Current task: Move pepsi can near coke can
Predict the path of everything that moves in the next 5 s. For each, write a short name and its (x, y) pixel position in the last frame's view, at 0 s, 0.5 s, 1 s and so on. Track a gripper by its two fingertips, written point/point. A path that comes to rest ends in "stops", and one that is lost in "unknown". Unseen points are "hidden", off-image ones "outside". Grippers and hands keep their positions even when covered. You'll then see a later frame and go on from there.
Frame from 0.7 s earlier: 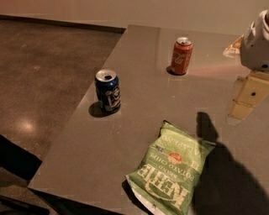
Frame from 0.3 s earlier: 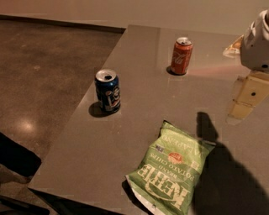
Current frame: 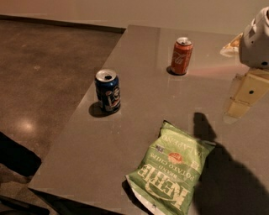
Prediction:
blue pepsi can: (108, 91) (108, 91) (108, 91) (108, 91) (108, 91) (108, 91) (108, 91) (108, 92) (106, 93) (122, 86) (149, 81)
robot gripper: (228, 121)/(221, 52) (203, 115)/(202, 50) (172, 110)/(179, 50) (140, 106)/(154, 49) (114, 104)/(134, 52) (102, 105)/(124, 57) (95, 107)/(116, 62) (92, 104)/(110, 68) (95, 94)/(102, 79) (111, 85)/(118, 72) (139, 77)/(146, 65)

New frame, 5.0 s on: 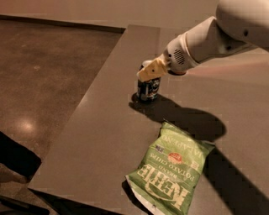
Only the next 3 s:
blue pepsi can: (149, 81) (168, 75) (179, 70) (184, 66) (182, 64) (181, 67) (179, 70)
robot gripper: (139, 77)/(146, 65) (159, 70)/(165, 59) (170, 64)/(176, 54) (173, 61)/(180, 50) (172, 59)/(177, 49) (165, 64)/(178, 46) (158, 69)/(178, 44)

